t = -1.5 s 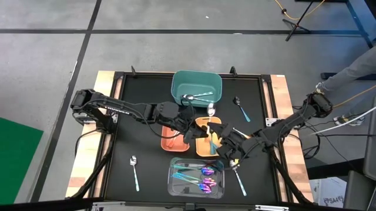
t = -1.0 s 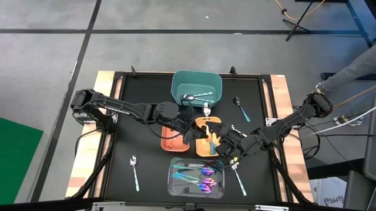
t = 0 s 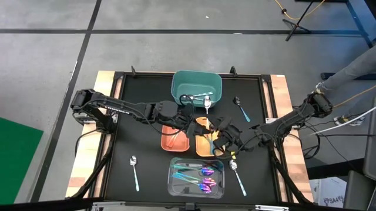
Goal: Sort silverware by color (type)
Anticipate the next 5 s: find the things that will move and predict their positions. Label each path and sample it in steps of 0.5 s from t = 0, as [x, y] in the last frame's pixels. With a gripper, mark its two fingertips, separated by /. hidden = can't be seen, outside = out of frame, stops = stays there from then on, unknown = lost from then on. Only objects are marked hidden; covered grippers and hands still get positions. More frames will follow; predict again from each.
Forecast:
silver spoon with orange handle: [207, 114] [207, 114] [207, 114] [208, 113] [208, 113] [198, 119] [188, 124] [180, 128] [178, 130] stops
robot's left gripper: [209, 130]/[210, 132] [209, 130]/[209, 131] [208, 131]/[208, 131] [208, 131]/[208, 131] [208, 129]/[209, 129] [199, 133]/[199, 134] [178, 134]/[178, 134] [172, 137]/[172, 137] [172, 139]/[172, 139] stops
robot's right gripper: [207, 116]/[207, 116] [207, 117]/[207, 117] [207, 117]/[207, 117] [207, 118]/[207, 116] [213, 123]/[214, 121] [216, 112]/[217, 109] [228, 92]/[232, 89] [243, 83]/[247, 79] [242, 85]/[246, 82] [246, 85]/[250, 83] [241, 94]/[244, 92]

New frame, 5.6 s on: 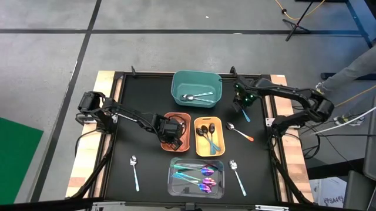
black spoon with blue handle: [241, 109] [241, 109] [241, 109] [241, 109] [242, 110] [242, 108] [244, 110] [235, 119] [219, 131] [211, 136] [211, 139]
robot's left gripper: [172, 139]/[173, 140] [172, 139]/[173, 140] [172, 139]/[173, 140] [172, 140]/[173, 140] [173, 140]/[173, 140] [176, 137]/[176, 138] [172, 136]/[173, 136] [166, 136]/[166, 137] stops
robot's right gripper: [241, 107]/[244, 105] [241, 108]/[243, 106] [240, 109]/[243, 107] [240, 109]/[242, 108] [241, 108]/[241, 108] [240, 106]/[240, 106] [243, 108]/[243, 108] [233, 118]/[233, 118] [216, 131]/[216, 131] [211, 135]/[211, 135] [210, 137]/[210, 137]

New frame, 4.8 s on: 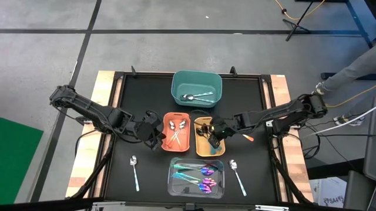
robot's right gripper: [210, 136]/[210, 136] [209, 138]/[209, 138] [208, 139]/[209, 137] [208, 139]/[209, 137] [208, 140]/[210, 138] [208, 138]/[210, 136] [215, 152]/[216, 150] [232, 174]/[233, 172] [240, 173]/[242, 171] [239, 173]/[241, 171] [236, 174]/[238, 172]

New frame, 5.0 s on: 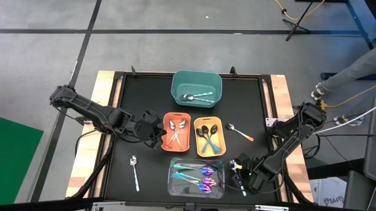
silver spoon with pale blue handle: [238, 177] [238, 177] [238, 177] [238, 178] [240, 172] [244, 162] [240, 141] [230, 113] [218, 88] [206, 83] [200, 89]
robot's left gripper: [166, 132]/[167, 133] [166, 132]/[167, 133] [166, 132]/[167, 133] [166, 132]/[167, 133] [166, 132]/[167, 133] [167, 130]/[167, 131] [167, 129]/[167, 130] [167, 127]/[167, 127] [167, 126]/[167, 127] [167, 123]/[168, 124] [167, 122]/[168, 123]
robot's right gripper: [236, 174]/[238, 172] [235, 174]/[237, 172] [234, 175]/[236, 173] [235, 174]/[236, 173] [236, 173]/[236, 173] [242, 163]/[242, 162] [236, 140]/[236, 140] [220, 117]/[220, 117] [212, 85]/[212, 85] [197, 80]/[197, 80] [195, 89]/[195, 89]

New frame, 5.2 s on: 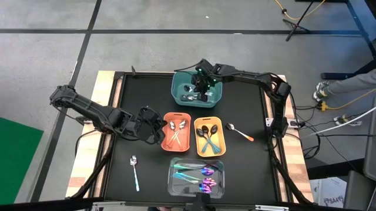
robot's left gripper: [167, 122]/[168, 123] [167, 121]/[168, 122] [167, 121]/[167, 122] [165, 130]/[165, 130] [156, 144]/[157, 145] [148, 162]/[148, 163] [150, 160]/[150, 161] [144, 156]/[142, 160] [140, 165]/[137, 167] [137, 169]/[133, 171] [136, 171]/[133, 173]
robot's right gripper: [194, 91]/[194, 91] [195, 93]/[195, 93] [196, 95]/[196, 95] [196, 95]/[196, 95] [195, 96]/[196, 94] [196, 96]/[196, 94] [195, 95]/[195, 94] [197, 103]/[197, 102] [202, 109]/[201, 107] [217, 115]/[216, 112] [224, 120]/[224, 117]

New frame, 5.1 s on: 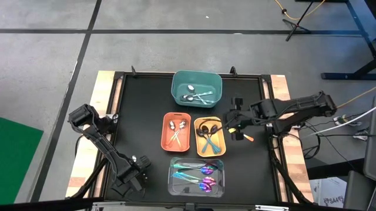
silver spoon with pale blue handle: [135, 172] [135, 172] [136, 173] [137, 172] [141, 170] [146, 164] [156, 148] [168, 125] [180, 100] [186, 98] [193, 96]
robot's left gripper: [136, 171]/[133, 173] [137, 170]/[133, 172] [136, 170]/[136, 170] [137, 170]/[137, 171] [142, 169]/[142, 169] [144, 168]/[144, 168] [159, 149]/[159, 150] [174, 125]/[174, 125] [187, 101]/[187, 102] [196, 90]/[196, 90] [194, 93]/[194, 93]

